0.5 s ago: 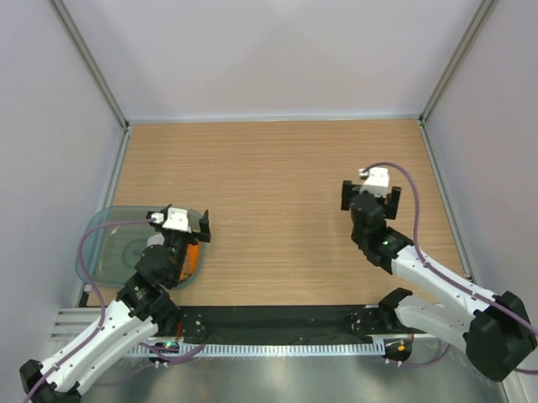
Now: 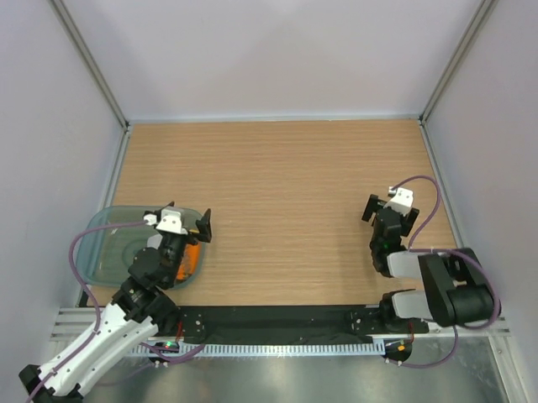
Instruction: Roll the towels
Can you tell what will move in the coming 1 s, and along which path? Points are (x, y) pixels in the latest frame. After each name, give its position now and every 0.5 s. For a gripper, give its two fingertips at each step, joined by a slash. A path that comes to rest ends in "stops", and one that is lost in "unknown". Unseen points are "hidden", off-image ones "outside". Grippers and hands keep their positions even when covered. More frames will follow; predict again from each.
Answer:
robot's left gripper: (176, 202)/(209, 208) (170, 201)/(203, 206) (160, 194)/(192, 191)
robot's right gripper: (376, 205)/(403, 214) (362, 196)/(389, 201) (361, 196)/(387, 201)

